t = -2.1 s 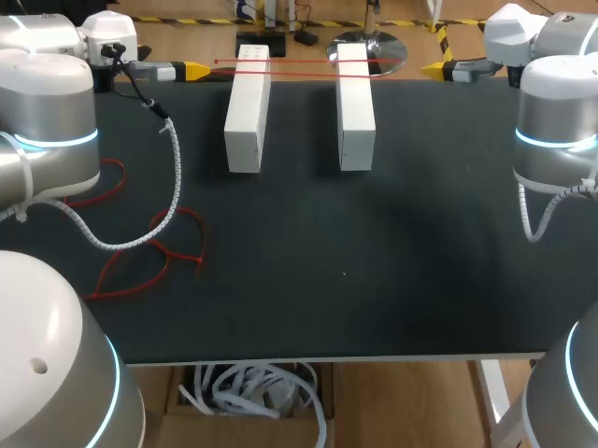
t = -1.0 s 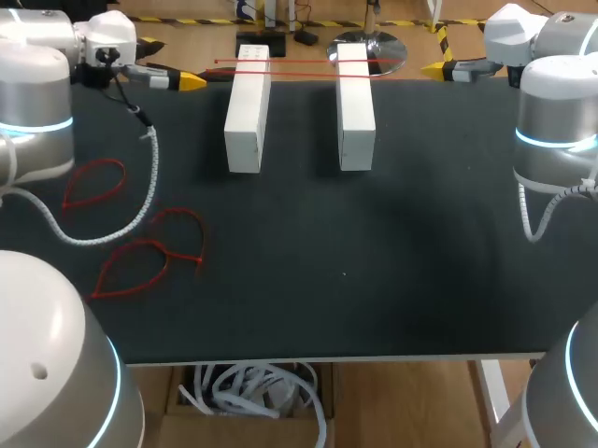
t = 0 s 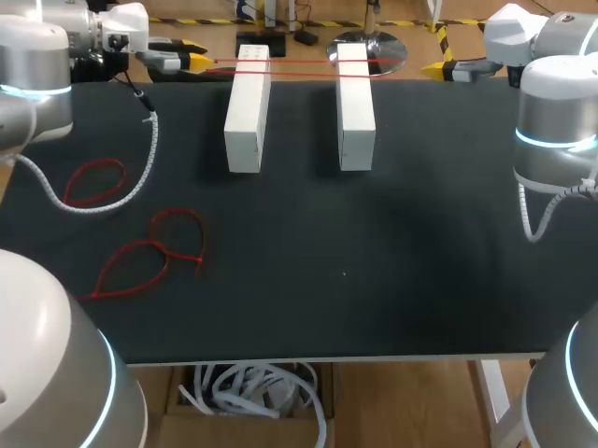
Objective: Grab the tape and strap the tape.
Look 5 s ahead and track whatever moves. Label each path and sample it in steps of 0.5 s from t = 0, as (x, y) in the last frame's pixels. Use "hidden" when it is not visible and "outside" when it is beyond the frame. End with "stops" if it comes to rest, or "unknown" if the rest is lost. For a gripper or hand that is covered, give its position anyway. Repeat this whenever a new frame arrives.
robot's left gripper: (202, 55) (204, 59) (207, 63) (205, 68) (207, 70) (207, 71) (205, 72) (205, 73) (206, 73) (206, 73) (209, 68)

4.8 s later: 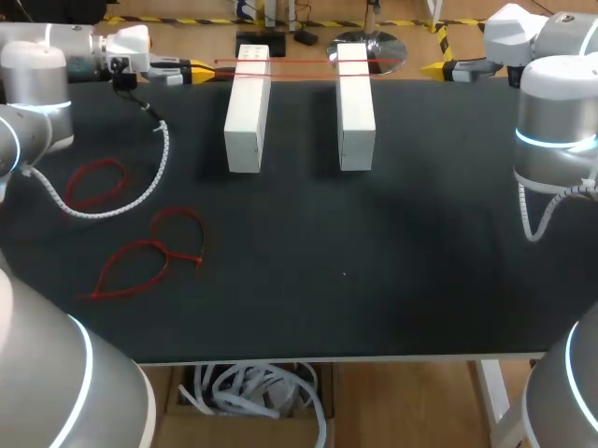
red zip tie: (301, 76) (304, 73) (309, 66) (317, 52) (324, 38) (332, 27) (341, 20) (345, 17) (348, 18) (349, 19) (349, 23)
robot's left gripper: (208, 71) (210, 59) (215, 39) (227, 25) (237, 18) (247, 16) (247, 9) (248, 13) stops

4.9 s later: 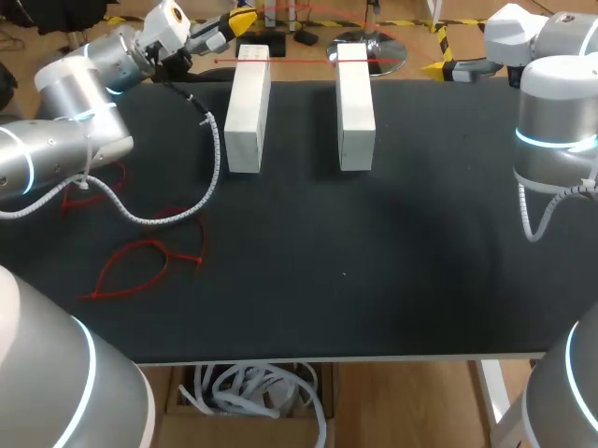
robot's right gripper: (453, 50) (453, 50) (453, 50) (453, 50) (453, 50) (453, 50) (453, 50) (444, 42) (433, 55) (421, 42) (414, 35)

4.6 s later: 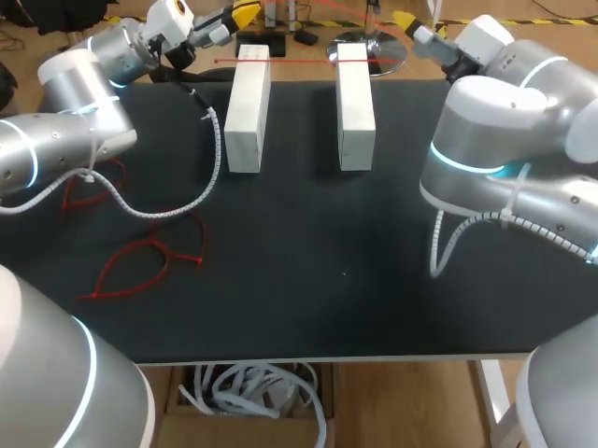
robot's right gripper: (421, 43) (411, 37) (420, 41) (422, 29) (422, 26) (428, 32) (430, 32) (429, 33) (432, 35) stops

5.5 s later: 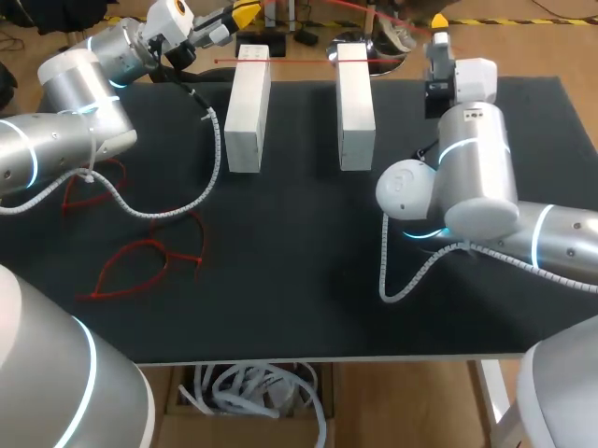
red zip tie: (360, 9) (361, 12) (362, 15) (362, 19) (361, 29) (361, 35) (361, 37) (361, 40) (357, 49) (360, 53) (362, 53)
robot's left gripper: (253, 7) (253, 7) (253, 7) (253, 7) (253, 6) (255, 4) (257, 2) (259, 1) (269, 12) (284, 7) (287, 6)

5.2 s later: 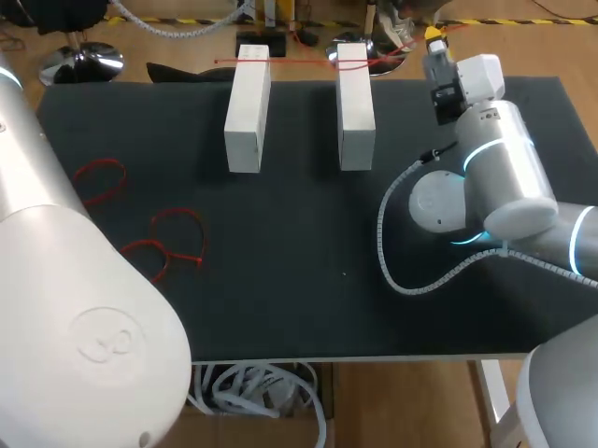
red zip tie: (363, 53) (368, 54) (373, 55) (378, 56) (380, 56) (382, 56) (383, 53) (384, 49) (386, 45) (389, 40) (392, 38)
robot's left gripper: (289, 6) (297, 7) outside (321, 3) (330, 4) stops
robot's right gripper: (432, 37) (432, 37) (433, 37) (433, 37) (433, 37) (431, 37) (436, 30) (439, 20) (446, 16) (449, 10) (446, 6)

